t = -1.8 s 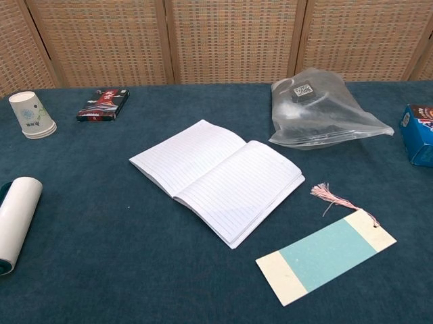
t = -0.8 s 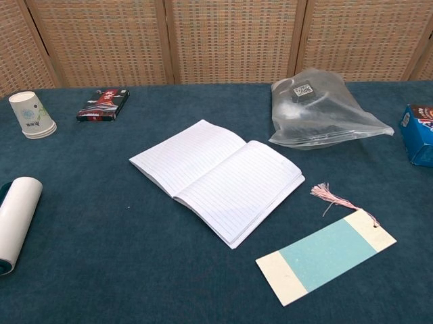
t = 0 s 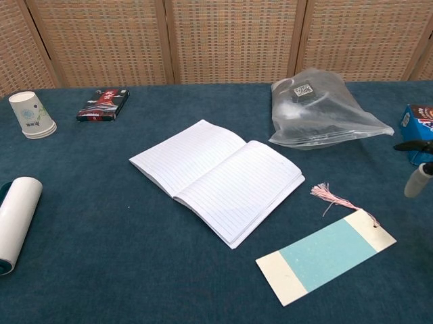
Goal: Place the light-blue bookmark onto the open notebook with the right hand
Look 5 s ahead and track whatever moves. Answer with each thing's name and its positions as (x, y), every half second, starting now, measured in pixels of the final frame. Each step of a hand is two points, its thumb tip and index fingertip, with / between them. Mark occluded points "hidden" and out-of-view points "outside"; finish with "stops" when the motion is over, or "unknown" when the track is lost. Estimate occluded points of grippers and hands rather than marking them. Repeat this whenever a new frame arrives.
light-blue bookmark with pink tassel: (326, 254) (326, 254) (326, 254) (326, 254) (326, 254) (326, 254) (326, 254) (326, 255) (324, 246) (319, 228) (300, 201)
right robot hand: (432, 243)/(409, 196) (415, 251)/(371, 202) (382, 265)/(335, 214) (363, 269)/(315, 216) (358, 269)/(310, 219) (354, 270)/(310, 225) (353, 271)/(312, 229) (353, 271)/(315, 232) (351, 262)/(313, 223) (345, 244)/(307, 206) (325, 215)/(290, 181)

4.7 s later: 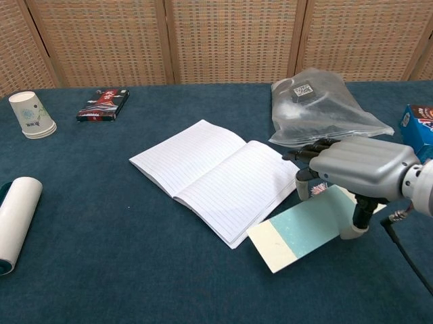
light-blue bookmark with pink tassel: (316, 220) (290, 189) (239, 176) (219, 168) (198, 167) (190, 160) (200, 155) stops
right robot hand: (342, 236)/(304, 199) (314, 200)/(280, 169) (262, 184)/(231, 159) (239, 177)/(212, 153) (220, 176)/(192, 153) (211, 168)/(184, 147) (220, 163)/(194, 143) (225, 164)/(194, 140) (221, 161)/(184, 131) (202, 136)/(182, 130) (205, 130)/(193, 140)

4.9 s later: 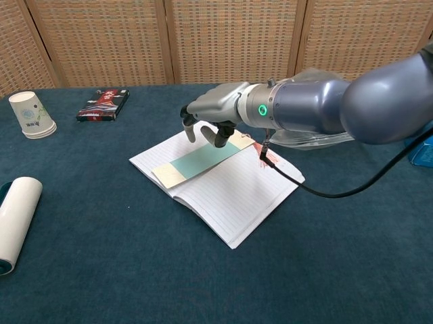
light-blue bookmark with pink tassel: (203, 157) (203, 157) (203, 157) (205, 159) (200, 163) (197, 163) (198, 161) (197, 164) (194, 167) (193, 164) (193, 162)
right robot hand: (203, 129)/(193, 141) (214, 136)/(194, 137) (226, 140)/(205, 140) (236, 144)/(218, 147) (233, 149)/(217, 153) (230, 148)/(214, 153) (231, 147)/(214, 151) (229, 148)/(214, 153) (226, 148)/(211, 155) (225, 146)/(210, 153) (226, 144)/(209, 150)

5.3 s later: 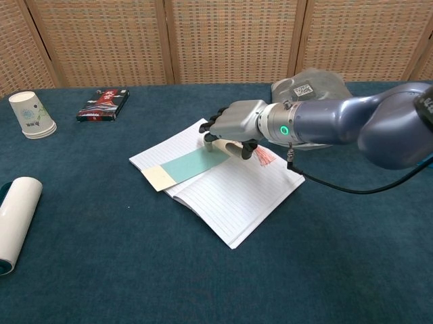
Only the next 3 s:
right robot hand: (227, 145)/(210, 151) (226, 145)/(209, 151) (228, 144)/(211, 150) (227, 141)/(207, 144) (232, 135)/(201, 122) (278, 131)/(237, 88) (368, 142)/(332, 75)

